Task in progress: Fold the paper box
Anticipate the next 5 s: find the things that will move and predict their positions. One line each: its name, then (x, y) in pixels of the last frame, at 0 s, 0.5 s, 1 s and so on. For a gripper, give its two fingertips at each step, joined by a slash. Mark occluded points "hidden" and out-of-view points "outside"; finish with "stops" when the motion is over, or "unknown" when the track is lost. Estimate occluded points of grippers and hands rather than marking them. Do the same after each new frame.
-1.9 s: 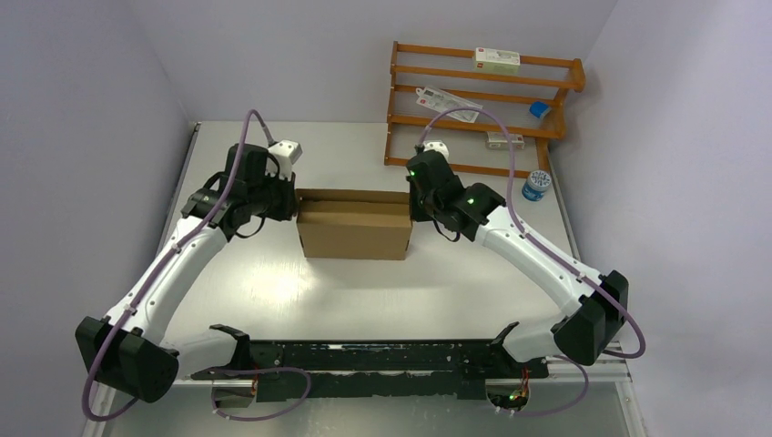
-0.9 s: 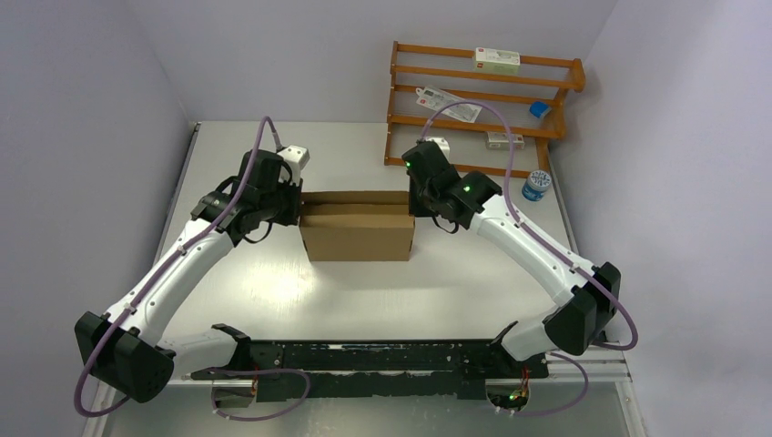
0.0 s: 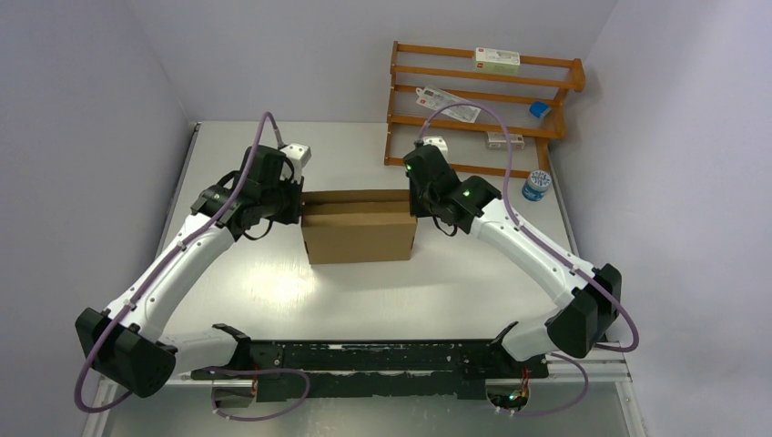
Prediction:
brown cardboard box: (359, 226) (352, 225) (349, 226) (345, 228) (347, 233) (348, 238) (349, 240) stops
robot's left gripper: (302, 211)/(302, 211) (298, 205)/(298, 205) (295, 201)/(295, 201) (294, 207)/(294, 207) (298, 206)/(298, 206) (295, 221)/(295, 221) (297, 226)/(297, 226) (296, 227)/(296, 227) (298, 235)/(298, 235) (299, 235)/(299, 235) (292, 233)/(292, 233)
robot's right gripper: (415, 204)/(416, 204) (409, 212)/(409, 212) (405, 217)/(405, 216) stops

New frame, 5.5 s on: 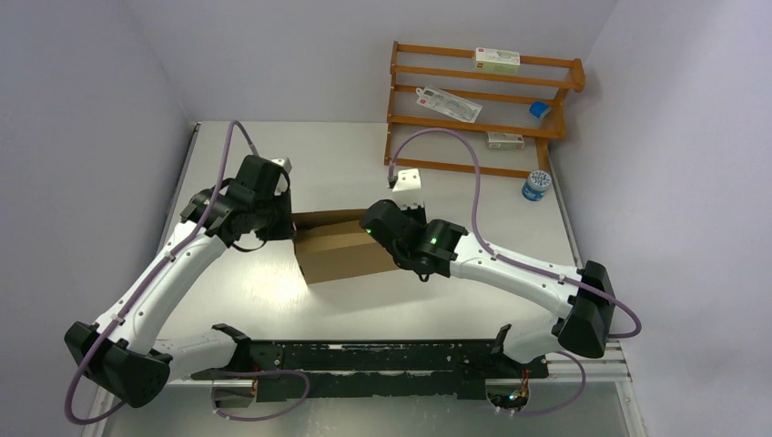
brown cardboard box: (349, 244) (350, 244) (352, 245) (354, 247) (356, 247) (356, 247) (357, 247) (358, 245) (358, 243) (360, 250) (363, 260)
robot's left gripper: (296, 234)/(296, 234) (298, 233)/(298, 233) (297, 236)/(297, 236) (296, 237)/(298, 237) (286, 232)/(309, 232) (293, 214)/(307, 213) (295, 237)/(305, 237) (292, 231)/(308, 230) (288, 249)/(300, 247) (305, 252)/(310, 252) (309, 249)/(313, 249)
robot's right gripper: (408, 220)/(408, 220) (410, 220)/(410, 220) (410, 221)/(410, 221) (401, 223)/(413, 221) (394, 211)/(423, 210) (398, 192)/(419, 193) (396, 210)/(414, 210) (392, 206)/(418, 204) (367, 189)/(390, 182) (350, 208)/(362, 200) (356, 232)/(367, 224)

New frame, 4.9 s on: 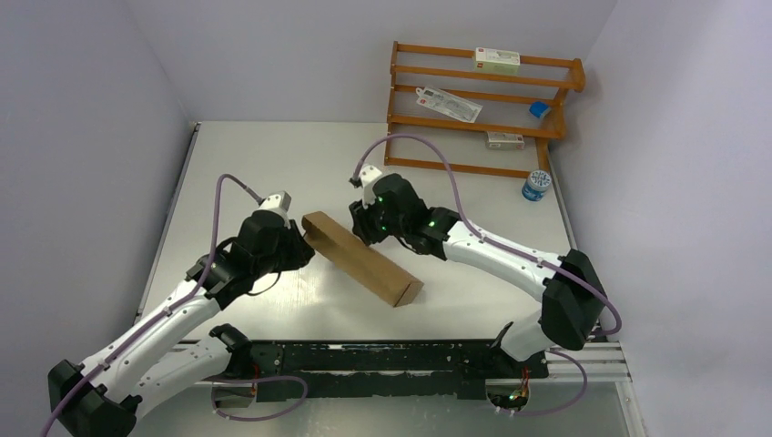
brown cardboard box: (362, 258) (367, 267) (365, 263) (367, 263) (365, 254) (364, 242) (365, 236) (365, 235) (365, 235) (368, 230) (372, 218)
robot's left gripper: (310, 250)/(313, 250) (306, 239)/(314, 238) (299, 256)/(323, 251) (315, 261)/(333, 253) (321, 252)/(326, 250) (326, 255)/(331, 253) (303, 241)/(325, 238) (296, 222)/(321, 218) (311, 222)/(330, 218) (314, 223)/(331, 220) (293, 194)/(314, 190)
robot's right gripper: (354, 229)/(364, 222) (362, 210)/(382, 198) (386, 240)/(411, 234) (393, 237)/(414, 237) (381, 218)/(398, 216) (365, 202)/(382, 196) (377, 203)/(399, 194) (383, 242)/(406, 229) (349, 289)/(364, 262) (364, 269)/(366, 263) (372, 236)/(373, 236)

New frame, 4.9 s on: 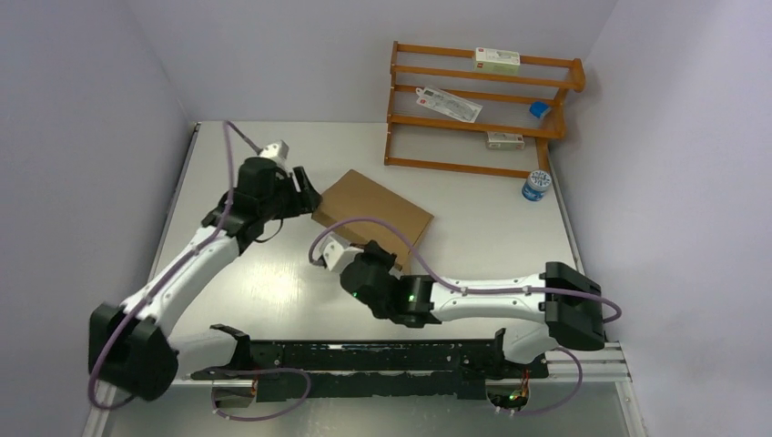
brown cardboard box: (373, 220) (369, 210) (365, 200) (363, 196) (361, 194) (357, 194) (354, 194) (350, 193) (358, 193) (370, 195) (364, 202)
robot's left gripper: (299, 201)/(320, 197) (271, 200)/(286, 198) (307, 255)/(313, 253) (335, 238)/(343, 237) (341, 231)/(348, 231) (348, 215)/(356, 215) (346, 216)/(355, 217) (350, 214)/(360, 215) (358, 206)/(368, 206) (340, 206)/(354, 207) (314, 198)/(333, 197)
robot's right gripper: (371, 240)/(371, 240) (371, 215)/(371, 215) (378, 190)/(379, 190) (375, 191)/(375, 191) (377, 183)/(377, 183) (374, 184)/(374, 184) (371, 181)/(371, 181) (369, 172)/(369, 171) (370, 173)/(372, 169) (380, 180)/(386, 172) (376, 187)/(384, 178)

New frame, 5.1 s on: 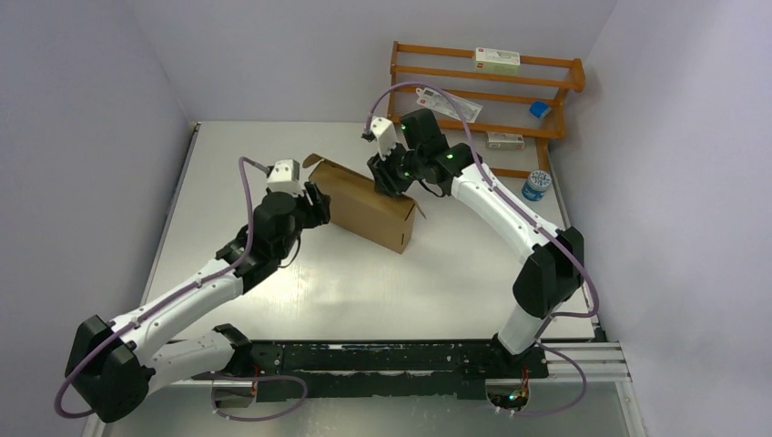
brown cardboard box: (362, 204) (362, 204) (362, 204) (362, 203) (359, 204) (353, 206) (349, 209) stops
robot's left gripper: (306, 196)/(327, 195) (280, 161)/(307, 164) (287, 155)/(310, 167) (294, 156)/(313, 168) (300, 150)/(314, 160) (305, 156)/(308, 159) (299, 179)/(299, 179) stops
robot's right gripper: (376, 189)/(383, 179) (389, 177)/(404, 164) (417, 212)/(434, 202) (418, 210)/(424, 206) (420, 206)/(420, 206) (417, 206)/(418, 206) (412, 204)/(412, 203) stops

